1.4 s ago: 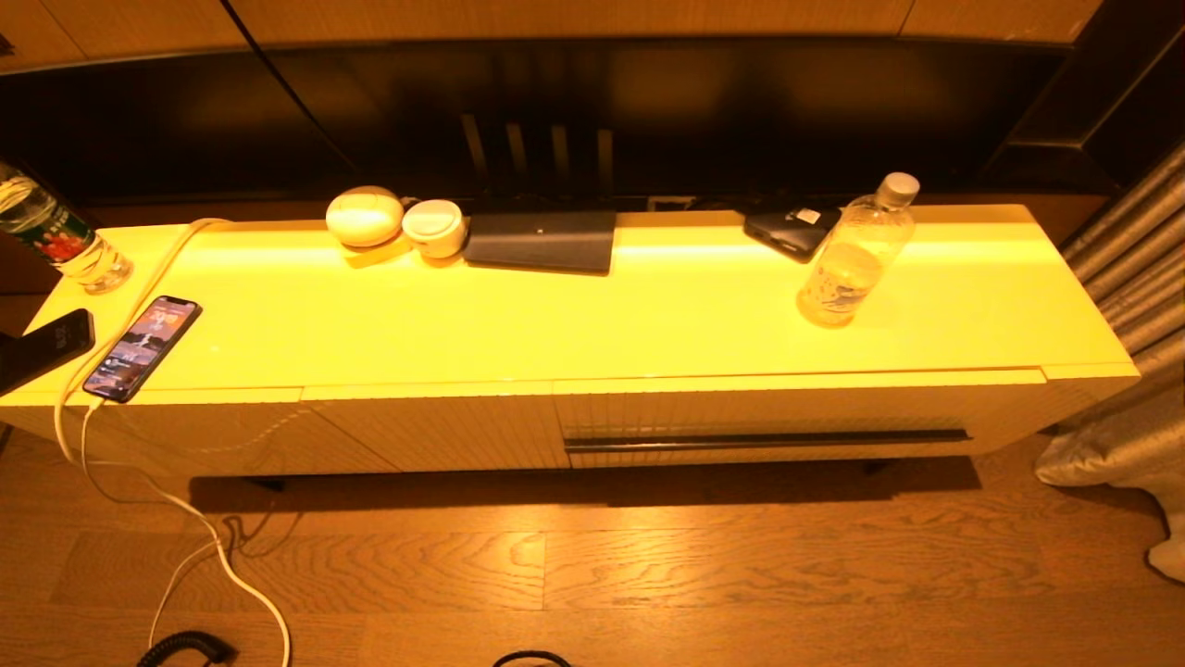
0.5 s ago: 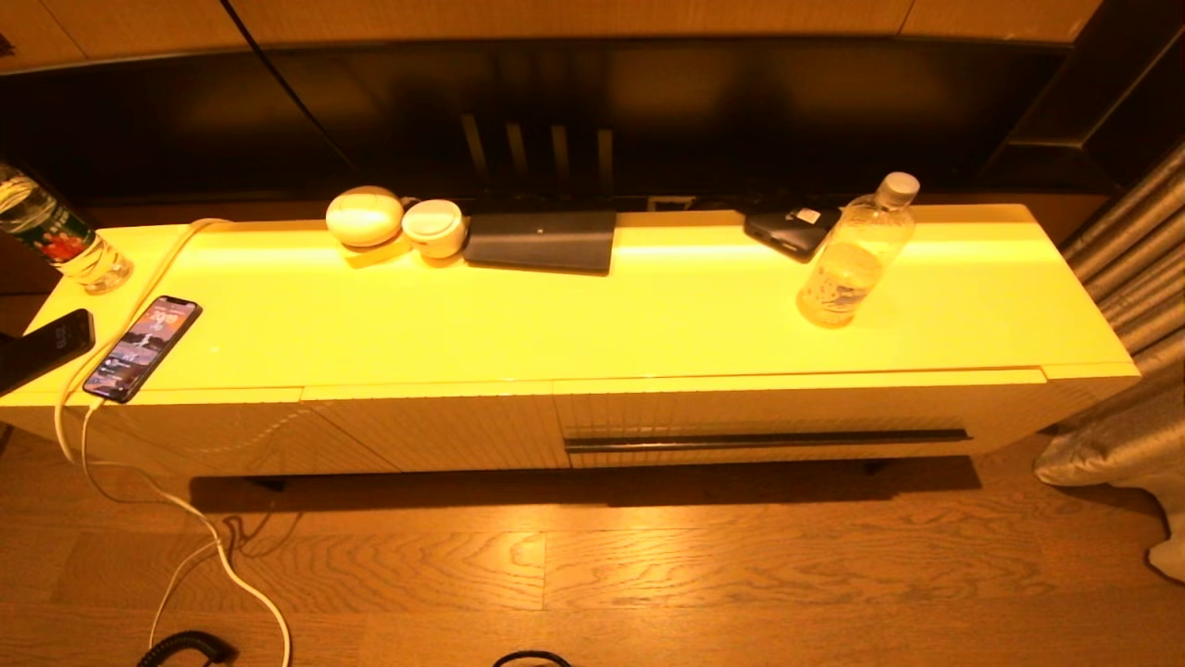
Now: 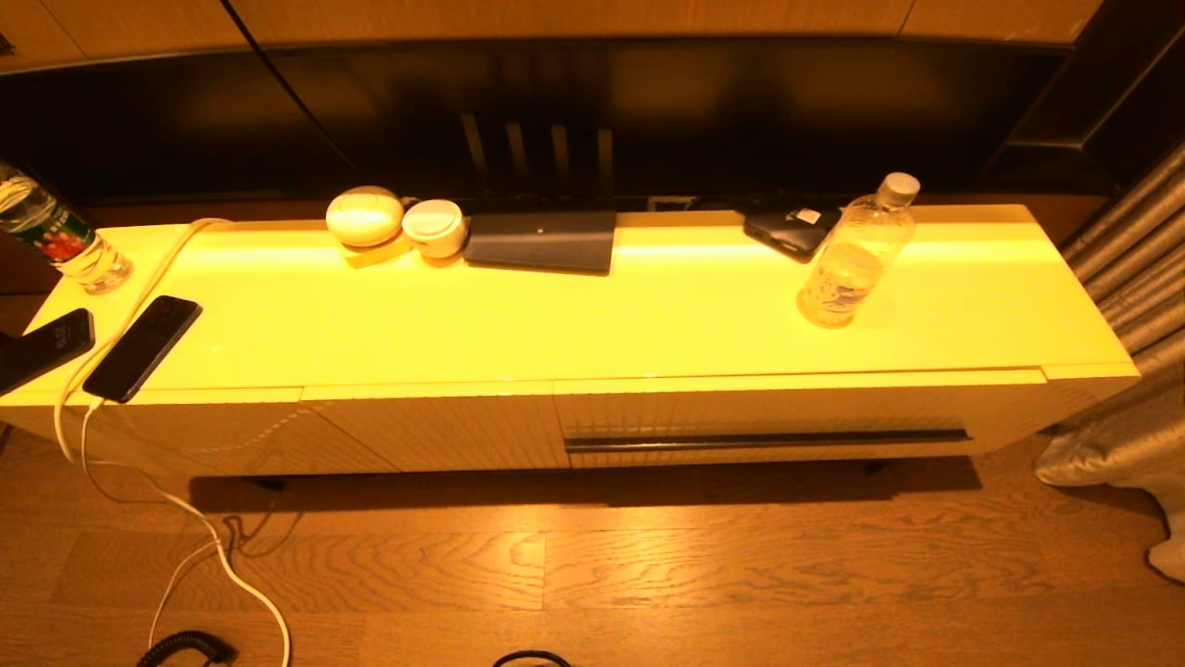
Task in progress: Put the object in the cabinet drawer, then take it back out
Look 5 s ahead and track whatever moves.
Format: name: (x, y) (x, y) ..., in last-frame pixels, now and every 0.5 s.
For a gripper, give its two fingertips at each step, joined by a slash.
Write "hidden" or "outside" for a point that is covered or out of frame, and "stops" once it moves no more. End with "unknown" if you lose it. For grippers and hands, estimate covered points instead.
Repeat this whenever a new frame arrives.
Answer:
robot's right gripper: outside outside (973, 464)/(974, 461) (851, 528)/(851, 525) (841, 535)/(841, 533) (831, 543)/(827, 524) (850, 565)/(831, 503) (847, 558)/(824, 481) (828, 536)/(810, 459) (818, 521)/(803, 446) (810, 505)/(799, 433)

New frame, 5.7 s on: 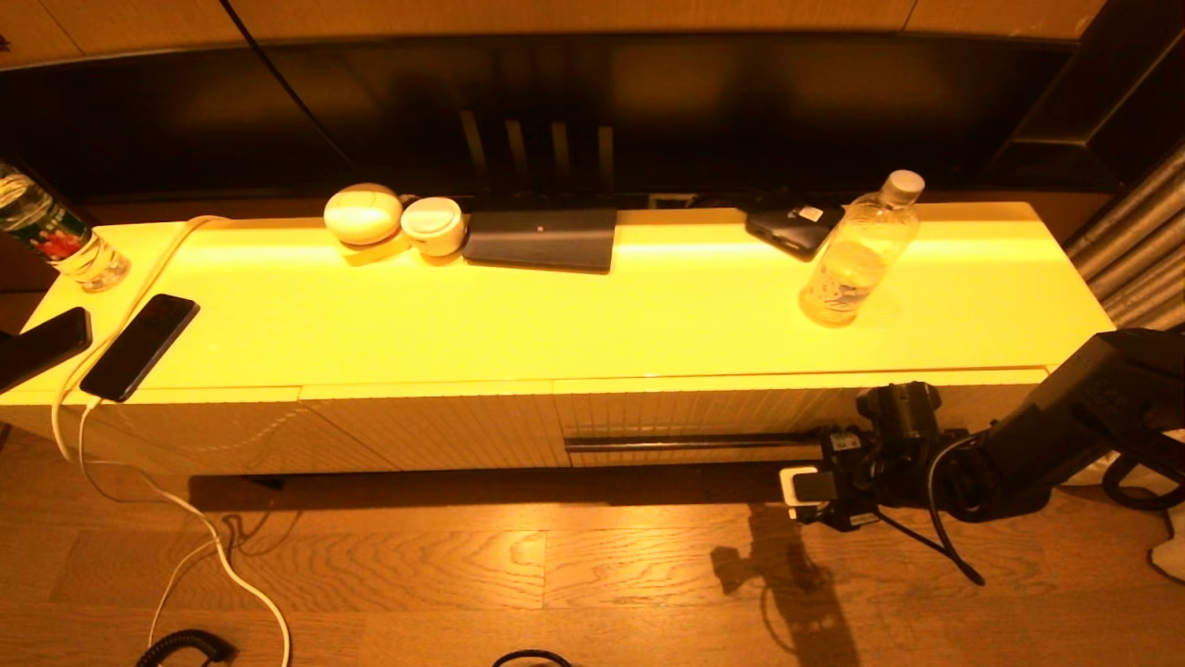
cabinet drawer with dark bar handle: (770, 356) (780, 385) (789, 417) (797, 443) (800, 450) (800, 450) (800, 450) (800, 450) (800, 450) (800, 450) (802, 461)
robot's right gripper: (814, 519)/(801, 445) (829, 557)/(809, 478) (846, 606)/(820, 521) (876, 659)/(840, 564) outside/(853, 581) (916, 651)/(886, 571) (1015, 611)/(1014, 608) (969, 547)/(969, 544) (886, 491)/(887, 489) (852, 481)/(854, 480) (837, 493)/(839, 492)

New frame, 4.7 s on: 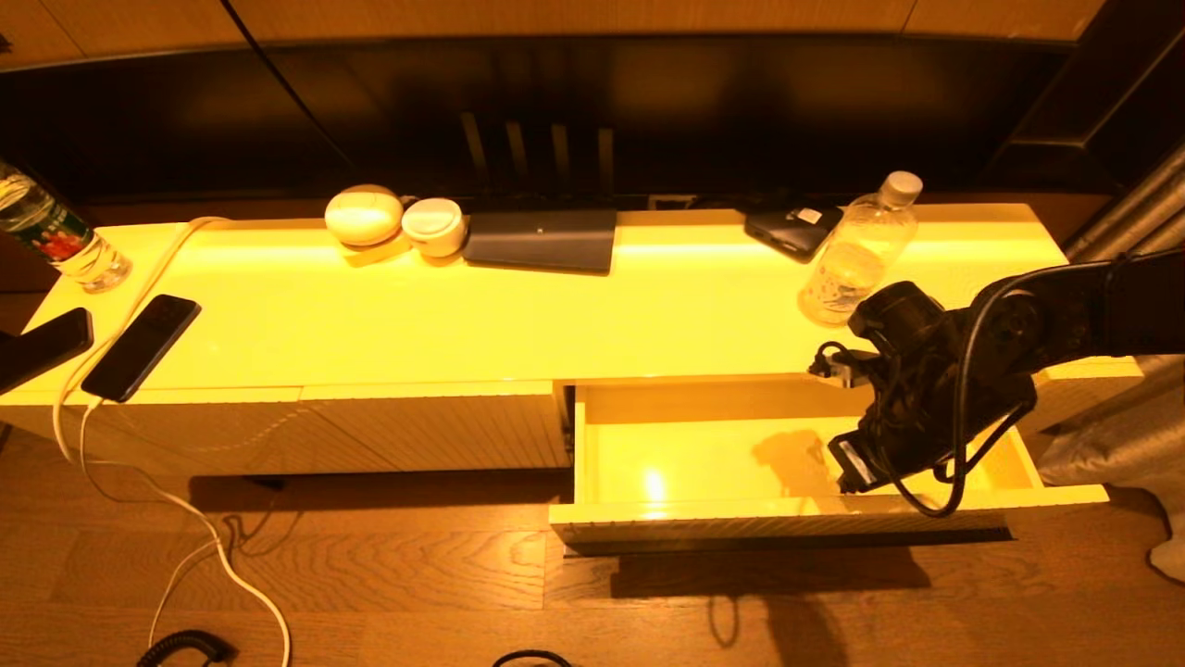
cabinet drawer with dark bar handle: (800, 450) (804, 466) (808, 481) stops
robot's right gripper: (843, 485)/(845, 485) (842, 501)/(844, 500) (869, 547)/(870, 547) (868, 556)/(870, 556) (883, 493)/(885, 493) (918, 401)/(941, 397) (879, 356)/(954, 350) (832, 309)/(918, 303) (836, 256)/(930, 254) (832, 233)/(926, 235) (822, 216)/(918, 217)

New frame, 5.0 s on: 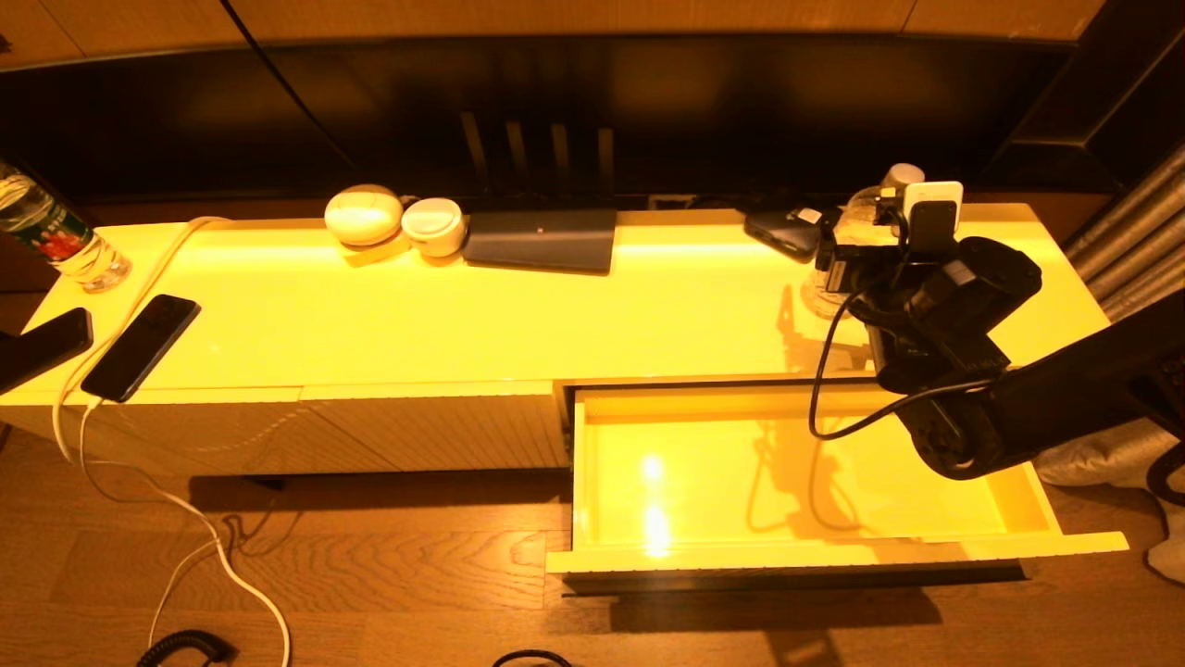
clear plastic bottle with white cap: (859, 248) (859, 245) (858, 239) (859, 237) (859, 265) (864, 331) (869, 397) (868, 441) (865, 465) (857, 465) (851, 462)
robot's right gripper: (822, 216)/(918, 217) (822, 195)/(919, 195) (820, 180)/(916, 181) (836, 186)/(899, 186) (835, 201)/(886, 198) (820, 262)/(869, 245) (815, 399)/(845, 359) (819, 447)/(829, 399) (830, 479)/(822, 433) (823, 483)/(814, 438) (817, 480)/(809, 435)

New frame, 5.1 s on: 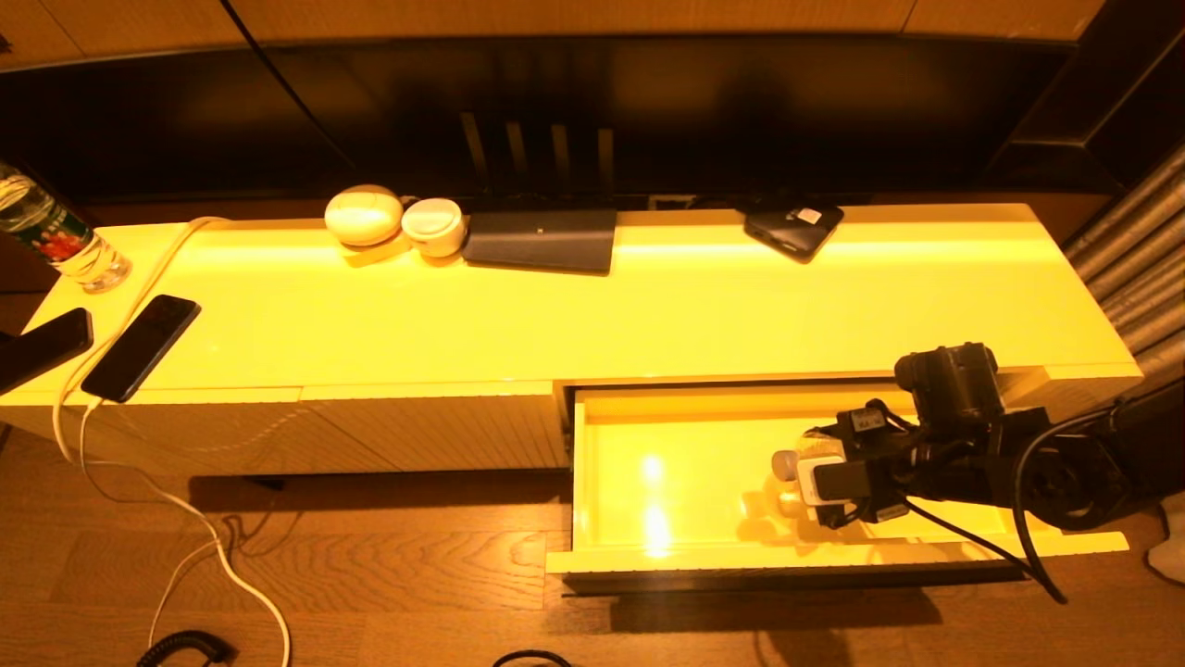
clear plastic bottle with white cap: (850, 461) (839, 463) (789, 462) (799, 485) (807, 495) (807, 495) (807, 495) (804, 486) (781, 433) (781, 399) hidden
cabinet drawer with dark bar handle: (809, 487) (809, 487) (809, 487) (809, 487) (809, 487) (809, 487) (809, 487) (806, 477) (798, 444) (784, 400) (775, 370)
robot's right gripper: (817, 481)/(808, 437) (815, 494)/(801, 428) (809, 487)/(796, 410) (837, 458)/(828, 368) (886, 511)/(885, 477) (912, 631)/(911, 628) (895, 632)/(894, 630) (878, 576)/(878, 574) (854, 521)/(854, 519) (831, 459)/(831, 458) (823, 407)/(823, 405)

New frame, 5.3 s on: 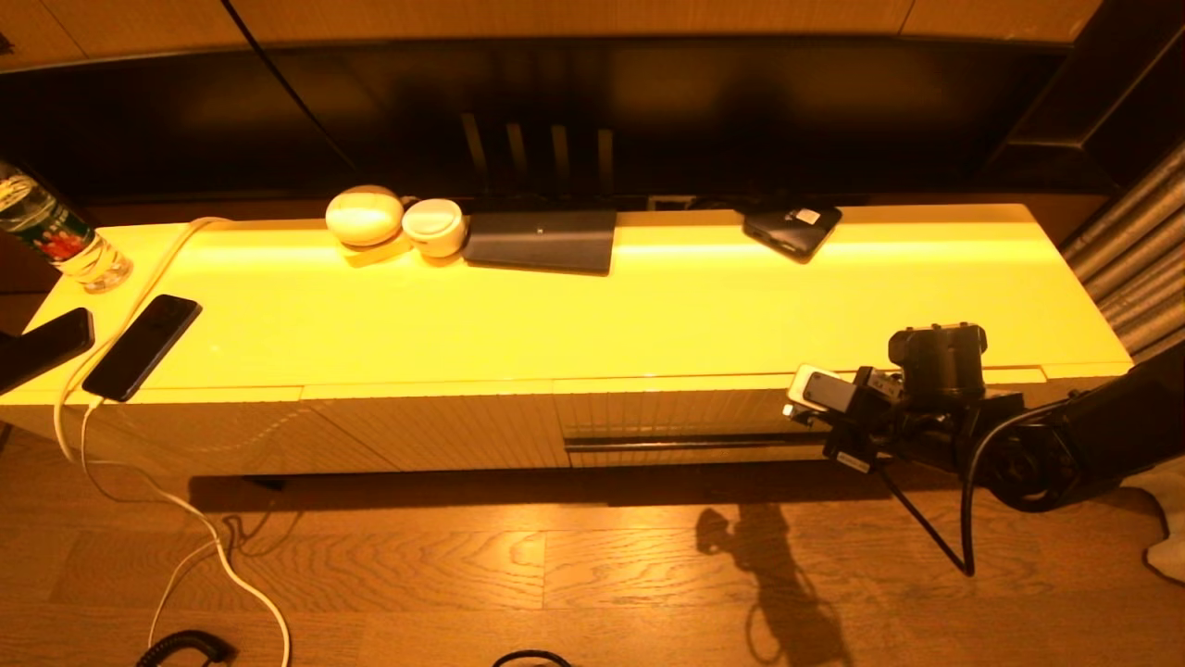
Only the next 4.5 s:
robot's right gripper: (822, 401)/(822, 400) (849, 435)/(849, 433) (910, 530)/(910, 528) (870, 519)/(870, 517) (849, 545)/(839, 511) (872, 588)/(843, 515) (860, 573)/(833, 493) (846, 544)/(826, 465) (832, 529)/(815, 452) (827, 524)/(811, 448)

